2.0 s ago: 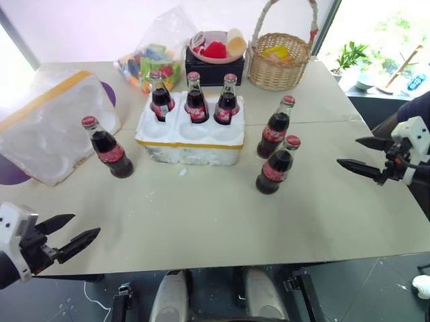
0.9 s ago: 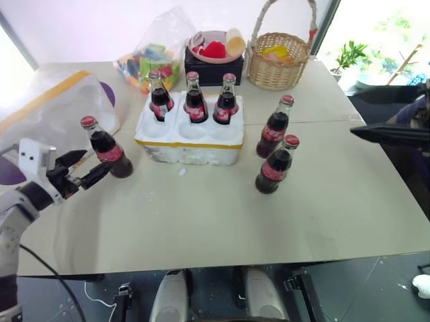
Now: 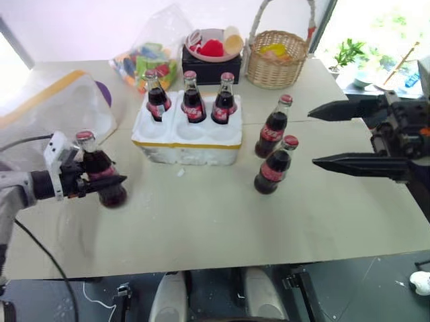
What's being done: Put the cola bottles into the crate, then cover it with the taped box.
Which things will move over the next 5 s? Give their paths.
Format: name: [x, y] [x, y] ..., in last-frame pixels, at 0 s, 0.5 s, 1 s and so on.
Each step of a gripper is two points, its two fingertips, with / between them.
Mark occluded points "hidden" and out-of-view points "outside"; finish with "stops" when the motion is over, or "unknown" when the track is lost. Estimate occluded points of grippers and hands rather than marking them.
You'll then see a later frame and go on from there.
glass cola bottle: [102, 172] [132, 96] [159, 93] [160, 108] [161, 118] [161, 120] [159, 122] [153, 122] [153, 122] [157, 120] [157, 120]
glass cola bottle: [275, 167] [285, 169] [285, 169] [285, 169] [283, 168] [281, 168] [278, 157] [256, 113] [198, 102] [198, 123] [193, 123]
glass cola bottle: [272, 129] [284, 131] [284, 131] [284, 131] [283, 131] [281, 130] [278, 130] stops
white foam box with yellow tape: [52, 126] [63, 120] [63, 120] [63, 120] [62, 121] [62, 122] [60, 123] [54, 126] [54, 125] stops
left gripper: [112, 162]/[128, 177] [144, 89]/[159, 103] [168, 87]/[181, 101] [169, 102]/[182, 117] [175, 118]/[187, 138] [185, 136]/[194, 161] [185, 144]/[194, 172] [162, 135]/[176, 161] [142, 131]/[162, 156] [151, 123]/[170, 149] [176, 123]/[190, 150]
right gripper: [307, 115]/[312, 161] [308, 118]/[306, 161] [312, 120]/[303, 158] [312, 123]/[301, 157] [305, 134]/[291, 161] [293, 149]/[276, 170] [275, 150]/[257, 165] [248, 109]/[231, 127] [197, 99]/[181, 111] [209, 103]/[188, 124] [287, 135]/[259, 148]

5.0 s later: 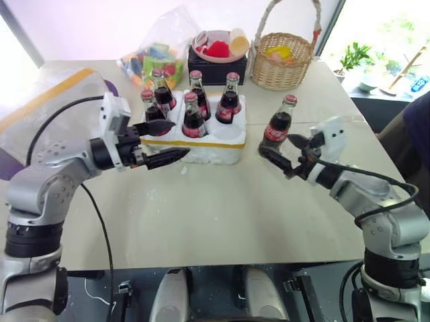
glass cola bottle: [277, 129] [277, 123] [277, 115] [238, 102] [221, 124] [223, 125] [227, 124] stops
left gripper: [176, 123]/[190, 150] [179, 124]/[193, 151] [175, 125]/[190, 152] [165, 124]/[181, 150] [153, 129]/[170, 155] outside outside [10, 164]/[26, 175] [19, 162]/[33, 173] [17, 155]/[28, 165] [13, 154]/[21, 163]
right gripper: [287, 135]/[259, 148] [286, 122]/[263, 131] [275, 111]/[257, 119] [234, 101]/[216, 112] [230, 120]/[212, 140] [300, 88]/[287, 119] [307, 80]/[290, 106] [315, 86]/[295, 111] [313, 91]/[293, 117] [306, 95]/[288, 126] [302, 98]/[285, 128]

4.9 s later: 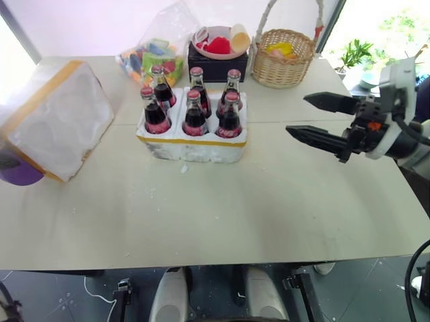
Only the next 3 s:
white foam box with yellow tape: [53, 120] [57, 120] [81, 41] [181, 52] [195, 70] [189, 91] [189, 96]
left gripper: [13, 154]/[21, 163] [13, 155]/[20, 164] [35, 79]/[42, 87] [115, 47]/[117, 56] [128, 59]/[130, 68] [121, 90]/[125, 113] [78, 123]/[90, 147]

